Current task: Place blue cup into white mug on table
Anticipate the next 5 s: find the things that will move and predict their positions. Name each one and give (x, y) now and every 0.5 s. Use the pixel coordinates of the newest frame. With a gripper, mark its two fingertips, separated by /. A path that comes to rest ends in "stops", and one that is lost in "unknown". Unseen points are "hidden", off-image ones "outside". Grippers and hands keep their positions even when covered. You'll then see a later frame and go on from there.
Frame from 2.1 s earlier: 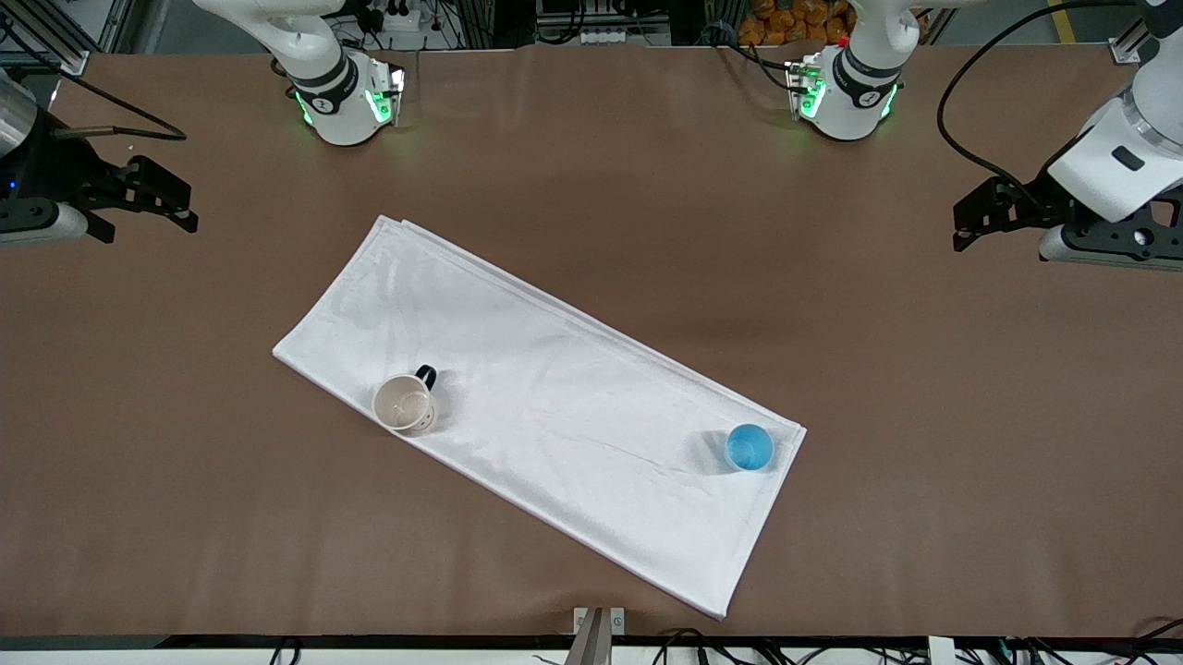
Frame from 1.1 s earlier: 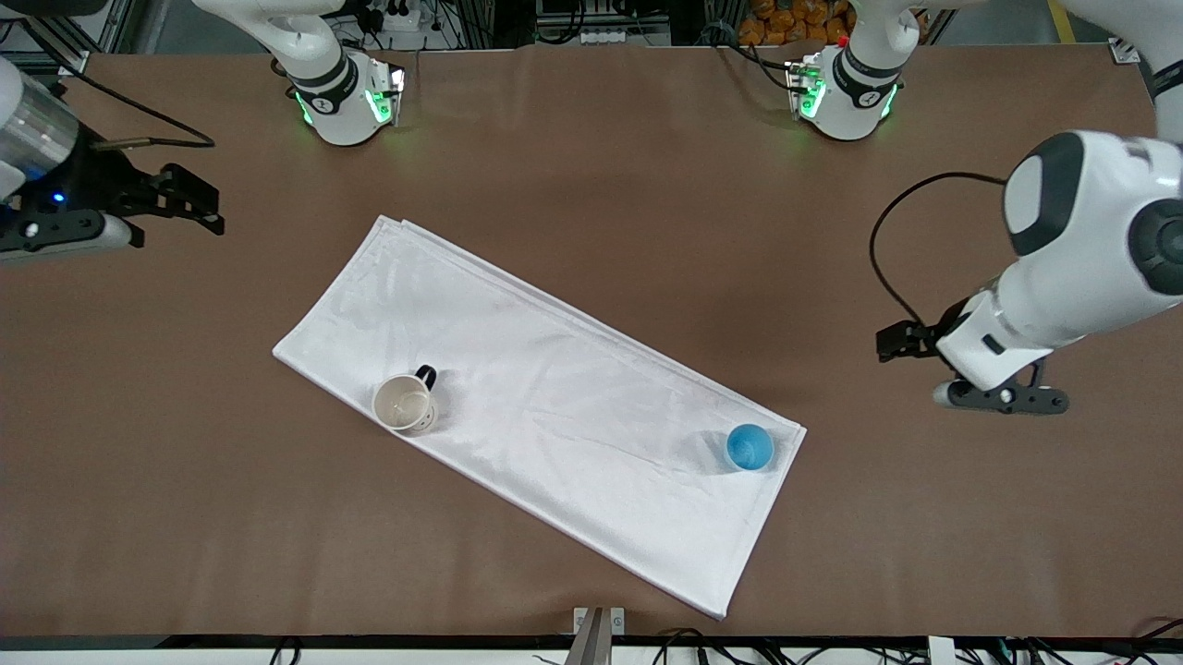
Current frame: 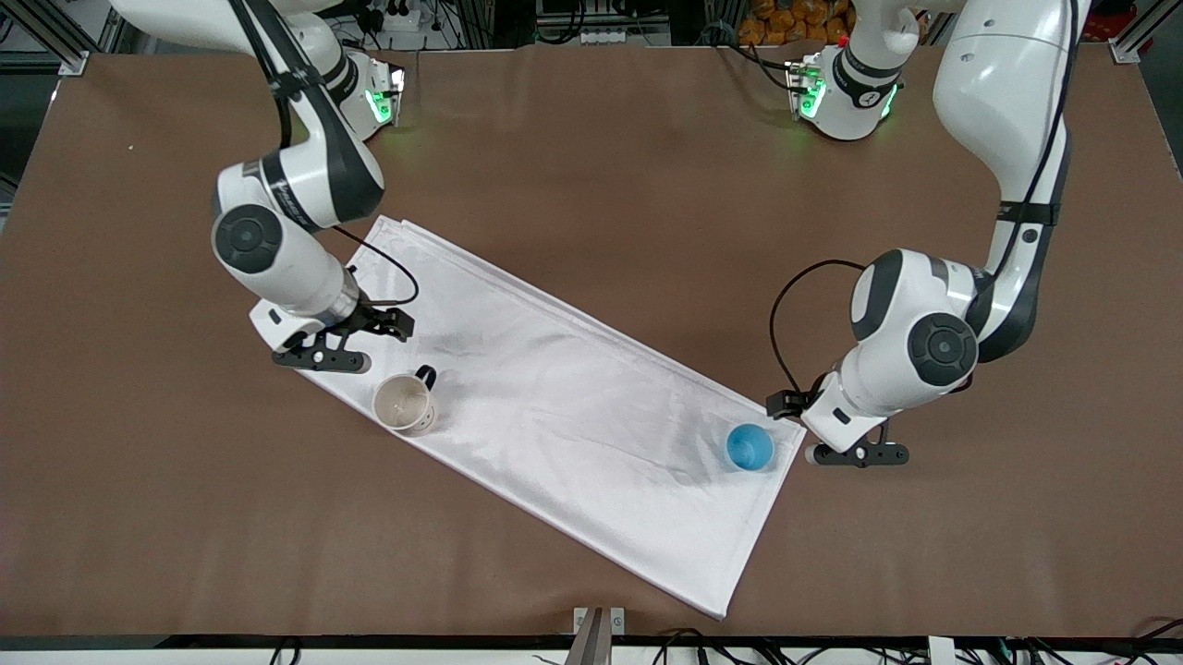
white mug with black handle: (407, 403) (407, 403) (407, 403) (464, 377) (537, 345) (609, 313) (653, 296) (689, 284) (700, 282) stops
blue cup: (749, 447) (749, 447) (749, 447) (762, 441) (778, 433) (795, 425) (828, 406) (866, 384) (873, 372) (814, 336) (738, 294)
robot's left gripper: (776, 415)/(830, 415) (767, 443)/(818, 441) (748, 451)/(798, 449) (745, 452)/(769, 448) (761, 455)/(763, 454) (796, 436)/(798, 435) (871, 396)/(874, 396) (897, 387)/(900, 387) (896, 383)/(898, 384) (835, 338)/(837, 338) (733, 284)/(735, 284)
robot's right gripper: (347, 333)/(400, 337) (380, 354)/(429, 359) (399, 367)/(425, 370) (414, 375)/(424, 376) (477, 354)/(488, 355) (595, 286)/(605, 286) (670, 245)/(680, 243) (683, 248)/(692, 246) (680, 255)/(706, 250) (665, 225)/(719, 220) (578, 192)/(644, 186)

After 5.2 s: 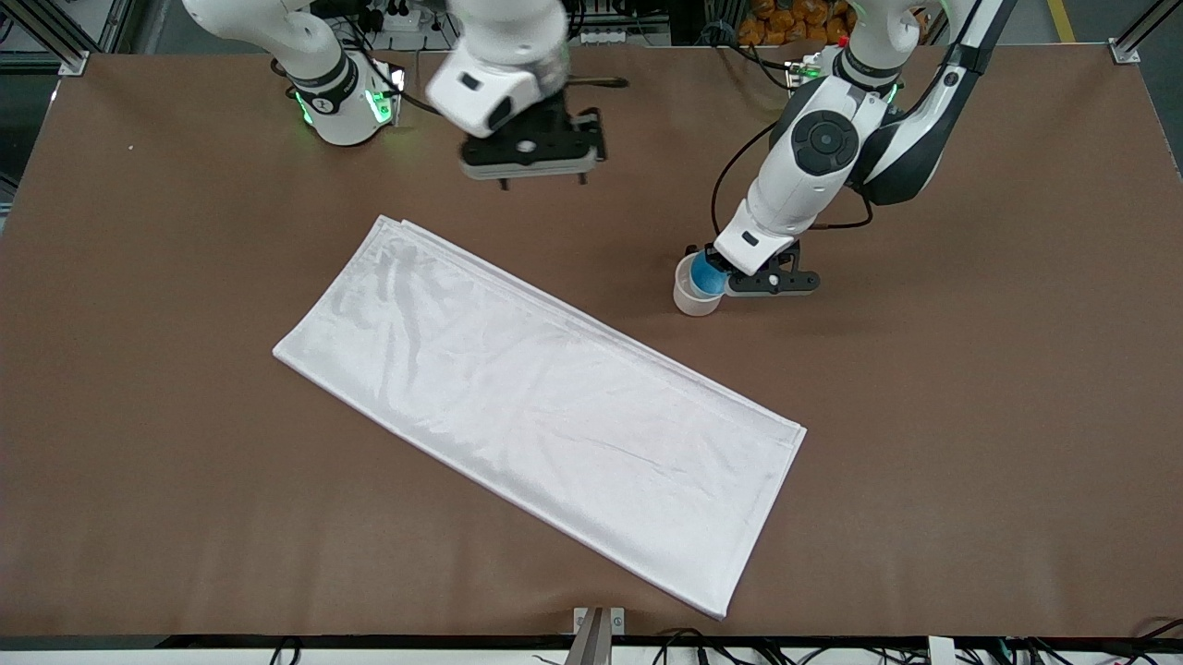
robot's left gripper: (730, 276)/(732, 276) (725, 271)/(729, 271) (754, 305)/(799, 303) (800, 329)/(858, 328) (880, 323)/(943, 328) (955, 255)/(1029, 255) (977, 244)/(1054, 247) (1005, 231)/(1083, 234) (983, 250)/(1059, 255) (997, 254)/(1077, 257) (999, 255)/(1079, 256)
robot's right gripper: (506, 183)/(577, 179) (338, 189)/(416, 183) (178, 224)/(261, 218) (108, 254)/(190, 244) (91, 256)/(172, 244) (88, 256)/(169, 244) (69, 253)/(152, 243) (69, 254)/(153, 242) (72, 256)/(156, 243) (82, 252)/(163, 240) (104, 245)/(179, 235)

